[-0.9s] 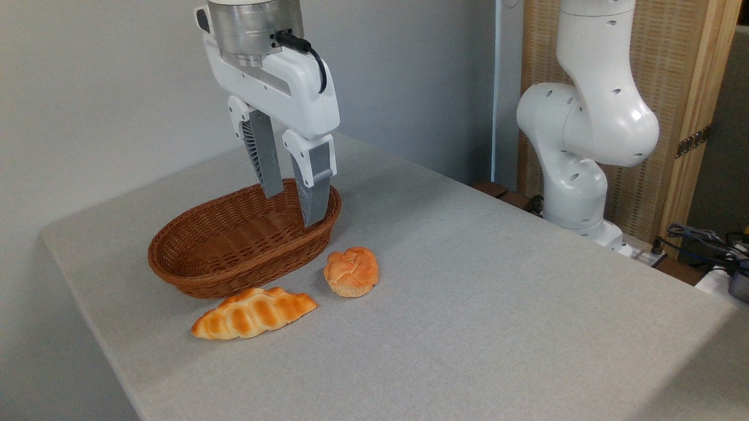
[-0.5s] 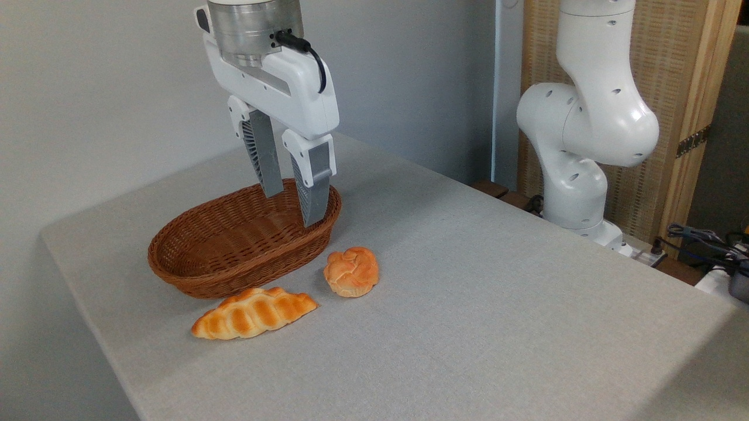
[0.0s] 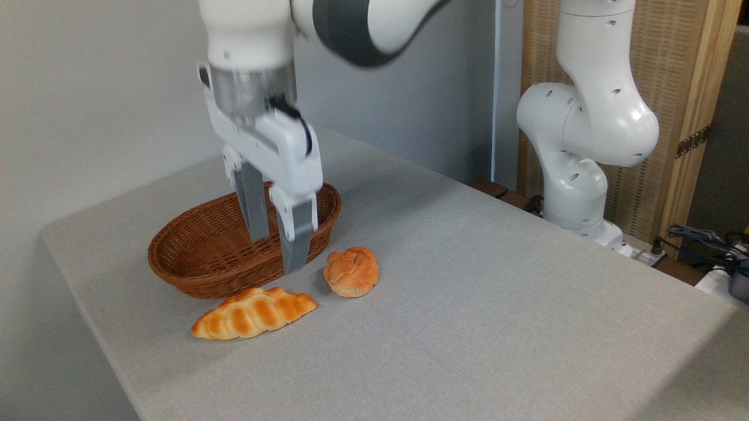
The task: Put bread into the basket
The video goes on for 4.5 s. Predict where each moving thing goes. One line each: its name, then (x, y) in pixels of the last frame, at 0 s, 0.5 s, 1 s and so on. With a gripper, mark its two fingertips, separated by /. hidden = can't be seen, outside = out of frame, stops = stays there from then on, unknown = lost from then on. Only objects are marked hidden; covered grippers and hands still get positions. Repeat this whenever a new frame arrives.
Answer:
golden croissant: (253, 313) (253, 313) (252, 313) (250, 313) (246, 293) (244, 264) (240, 246) (233, 244) stops
white gripper with gray fingers: (260, 240)/(294, 270) (266, 284)/(283, 318) (265, 295)/(275, 320) (261, 300)/(266, 319) (252, 271)/(257, 288) (243, 232)/(249, 248) (233, 204)/(241, 223) (239, 199)/(261, 225) (263, 196)/(302, 225) (270, 191)/(312, 220)

